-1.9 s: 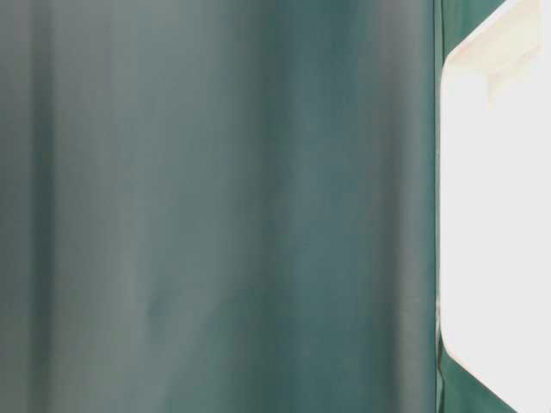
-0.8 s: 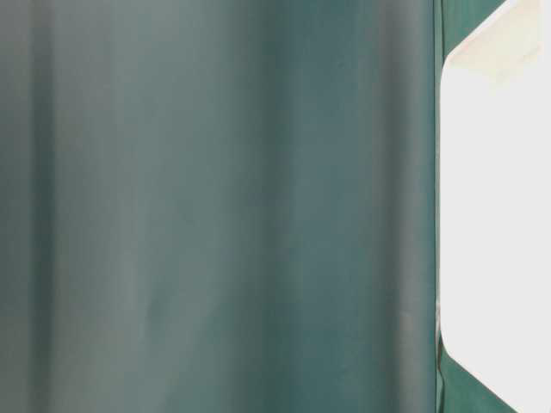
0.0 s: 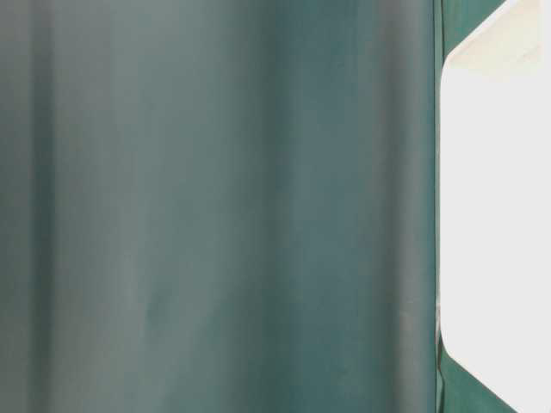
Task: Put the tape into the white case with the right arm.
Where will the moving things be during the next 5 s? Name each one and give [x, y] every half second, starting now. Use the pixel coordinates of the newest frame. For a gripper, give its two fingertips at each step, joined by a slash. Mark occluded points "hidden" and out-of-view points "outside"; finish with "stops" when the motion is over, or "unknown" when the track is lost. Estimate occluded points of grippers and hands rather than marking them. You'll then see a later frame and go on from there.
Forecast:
robot's right gripper: outside outside outside outside outside outside outside/[492, 28] outside outside outside outside

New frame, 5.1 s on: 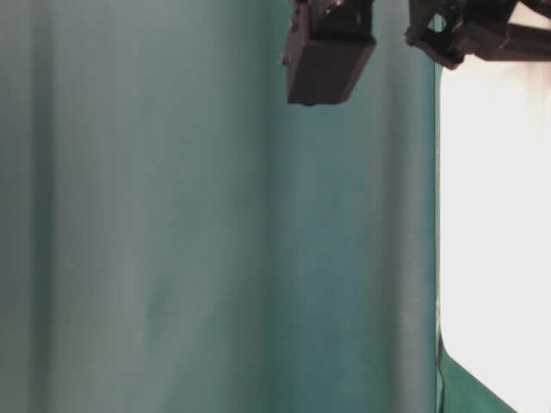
teal tape roll: hidden hidden [528, 100] [483, 106] [451, 105] [444, 105] [493, 108] [507, 110] stops
robot's right gripper: outside outside outside [505, 89]/[498, 93] [463, 96]/[458, 97] [461, 97]/[456, 98] [468, 95]/[452, 98] [485, 89]/[445, 95] outside outside outside

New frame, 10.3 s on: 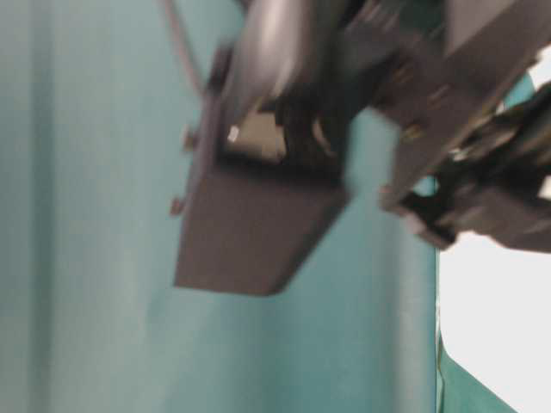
blue tape roll: hidden hidden [494, 225] [511, 217] [529, 209] stops
robot's right gripper: outside outside [509, 225]/[502, 225] [519, 214]/[511, 215] [545, 208]/[496, 210] [501, 103]/[457, 120] outside outside outside outside outside

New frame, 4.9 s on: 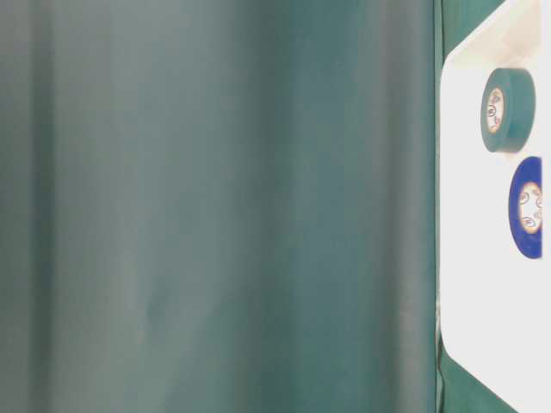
robot's right gripper: outside outside/[512, 28] outside outside outside outside outside outside outside outside outside

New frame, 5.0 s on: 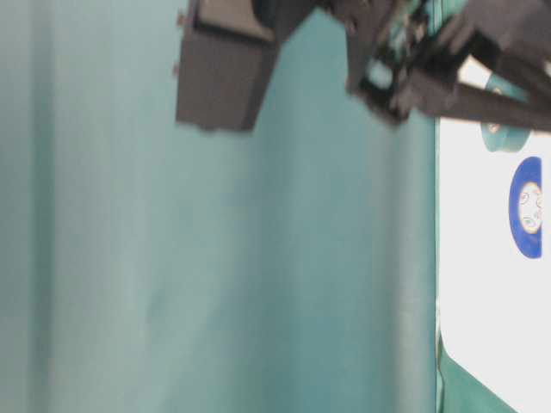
black tape roll: hidden [549, 93] [528, 89] [503, 83] [502, 82] [533, 88] stops
robot's right gripper: outside outside [525, 46]/[516, 51] [499, 59]/[492, 62] [515, 55]/[493, 65] [515, 10]/[469, 34] outside outside outside outside outside

